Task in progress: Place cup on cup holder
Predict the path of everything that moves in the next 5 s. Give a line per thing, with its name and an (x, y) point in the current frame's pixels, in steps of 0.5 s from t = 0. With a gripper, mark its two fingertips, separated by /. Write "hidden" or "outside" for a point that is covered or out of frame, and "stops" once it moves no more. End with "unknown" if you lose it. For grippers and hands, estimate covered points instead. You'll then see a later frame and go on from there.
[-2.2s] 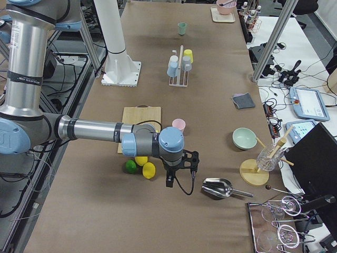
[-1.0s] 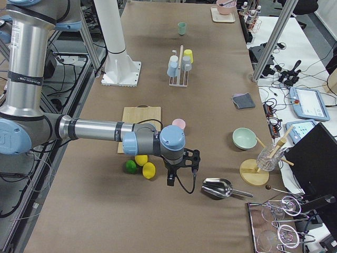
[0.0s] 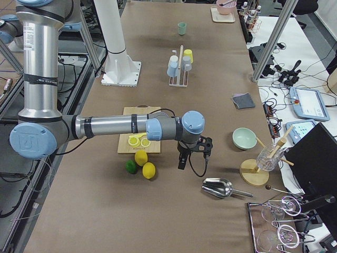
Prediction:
robot's left gripper: outside/(185, 3) outside/(191, 3) (203, 1)/(202, 6) (211, 5)/(210, 10) (211, 12)/(211, 18) (209, 15)/(209, 22) (206, 18)/(205, 25) (202, 22)/(202, 28) (199, 25)/(198, 30) (194, 26)/(192, 32) (190, 26)/(187, 33)
robot's right gripper: (184, 150)/(181, 167) (192, 137)/(190, 152) (199, 127)/(198, 141) (201, 123)/(199, 136) (195, 121)/(193, 133) (189, 119)/(189, 131) (185, 121)/(185, 133) stops

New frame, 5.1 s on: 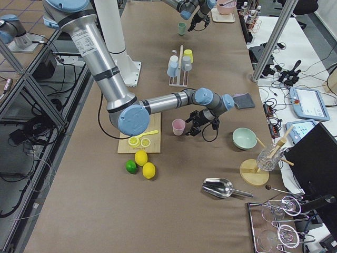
pink cup: (179, 127) (179, 127) (179, 127) (178, 127) (178, 127) (180, 125) (182, 124) (184, 121) (187, 116) (190, 111) (192, 107)
green cup: (182, 28) (182, 28) (182, 28) (182, 28) (182, 28) (181, 28) (181, 28) (182, 25) (186, 20) (190, 15) (196, 12)
robot's left gripper: (190, 26)/(187, 33) (190, 26)/(186, 33) (188, 27)/(184, 34) (187, 28)/(183, 34) (187, 28)/(182, 35) (185, 28)/(181, 35) (184, 29)/(179, 35) (182, 28)/(178, 33) (184, 24)/(181, 29) (190, 20)/(187, 25) (199, 14)/(197, 19)
robot's right gripper: (185, 123)/(185, 135) (182, 124)/(182, 136) (180, 125)/(180, 136) (178, 125)/(179, 136) (177, 126)/(177, 136) (177, 126)/(177, 135) (180, 125)/(180, 133) (184, 122)/(184, 131) (188, 116)/(189, 126) (191, 112)/(192, 121) (193, 105)/(195, 115)

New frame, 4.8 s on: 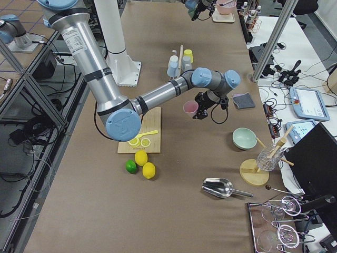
pink cup: (191, 108) (193, 107) (195, 105) (198, 104) (200, 104) (202, 104) (205, 105) (208, 107) hidden hidden hidden
green cup: (193, 12) (200, 11) (208, 10) (214, 10) (218, 10) (222, 10) (220, 13) (216, 16) (207, 22) (197, 28) (187, 33)
robot's left gripper: (195, 17)/(193, 22) (204, 11)/(203, 15) (212, 13)/(211, 17) (217, 17)/(217, 21) (222, 19)/(222, 23) (227, 16)/(226, 19) (225, 17)/(224, 18) (222, 21)/(220, 21) (215, 25)/(212, 24) (204, 31)/(201, 29) (195, 37)/(191, 35)
robot's right gripper: (192, 108)/(193, 118) (194, 102)/(197, 111) (197, 102)/(201, 112) (198, 102)/(203, 112) (200, 100)/(206, 110) (203, 98)/(209, 108) (205, 98)/(212, 106) (208, 101)/(216, 109) (207, 103)/(216, 111) (204, 102)/(213, 109) (202, 99)/(211, 105)

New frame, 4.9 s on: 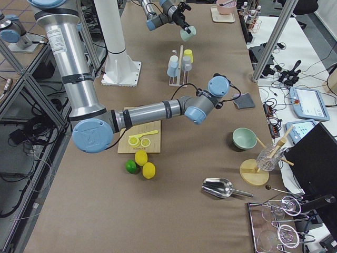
green cup: (188, 33) (184, 34) (181, 35) (179, 37) (178, 40) (177, 43) (177, 44) (178, 44) (178, 44) (178, 44) (177, 48)
robot's left gripper: (196, 37)/(192, 35) (192, 33)/(187, 30) (188, 37)/(183, 35) (186, 42)/(181, 41) (185, 44)/(180, 43) (185, 46)/(181, 45) (185, 48)/(181, 47) (185, 47)/(181, 46) (186, 45)/(181, 44) (186, 46)/(181, 45) (185, 47)/(180, 47)
robot's right gripper: (202, 99)/(212, 105) (201, 97)/(211, 102) (199, 93)/(210, 96) (197, 91)/(209, 94) (197, 88)/(208, 90) (198, 85)/(209, 86) stops

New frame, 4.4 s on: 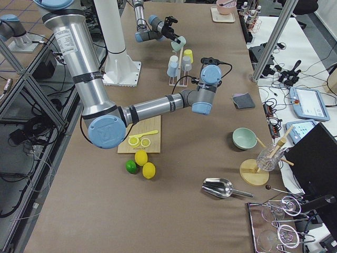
pink cup: hidden hidden hidden hidden hidden hidden hidden (201, 84) (198, 80) (194, 74) (190, 68)
green cup: (179, 43) (177, 47) (175, 51) (174, 54) stops
robot's left gripper: (186, 46)/(181, 45) (185, 47)/(180, 47) (184, 48)/(180, 47) (184, 47)/(178, 45) (185, 44)/(179, 42) (192, 39)/(186, 38) (201, 36)/(195, 37) (209, 34)/(204, 36) (213, 27)/(210, 29) (214, 22)/(212, 24) (213, 19)/(213, 21)
robot's right gripper: (198, 83)/(209, 85) (198, 83)/(209, 84) (198, 83)/(209, 84) (198, 82)/(209, 84) (198, 81)/(209, 82) (197, 81)/(209, 82) (197, 81)/(208, 81) (195, 77)/(206, 77) (192, 73)/(203, 73) (187, 68)/(198, 66) (184, 61)/(193, 59)

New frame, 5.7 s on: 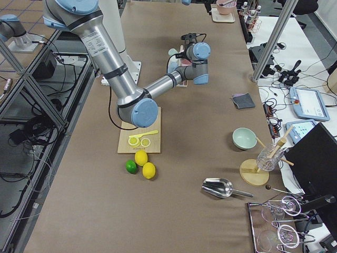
robot's left gripper: (209, 14)/(211, 17) (205, 11)/(207, 14) (199, 5)/(200, 9) (193, 2)/(194, 7) (190, 2)/(191, 6) (187, 2)/(187, 6) outside/(187, 4) stops
robot's right gripper: (178, 56)/(188, 54) (181, 55)/(191, 54) (186, 52)/(195, 51) (182, 51)/(191, 49) (177, 52)/(186, 50) (177, 54)/(185, 52) stops

